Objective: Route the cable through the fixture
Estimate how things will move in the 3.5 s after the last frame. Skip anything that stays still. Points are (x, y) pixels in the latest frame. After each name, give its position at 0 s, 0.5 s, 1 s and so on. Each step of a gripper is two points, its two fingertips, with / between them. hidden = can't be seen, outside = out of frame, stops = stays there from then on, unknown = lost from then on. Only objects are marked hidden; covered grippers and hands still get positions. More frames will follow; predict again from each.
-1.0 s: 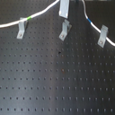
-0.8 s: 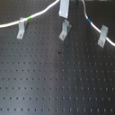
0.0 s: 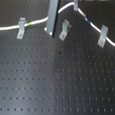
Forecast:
white cable with colored bands: (61, 10) (60, 10) (59, 9) (60, 10) (59, 12) (59, 14) (60, 13) (61, 12)
robot gripper: (76, 11)/(78, 9) (72, 13)/(75, 12) (66, 15)/(69, 13) (65, 17)/(68, 15) (62, 19)/(65, 17) (60, 21)/(63, 20) (61, 22)/(64, 20) (63, 21)/(65, 20)

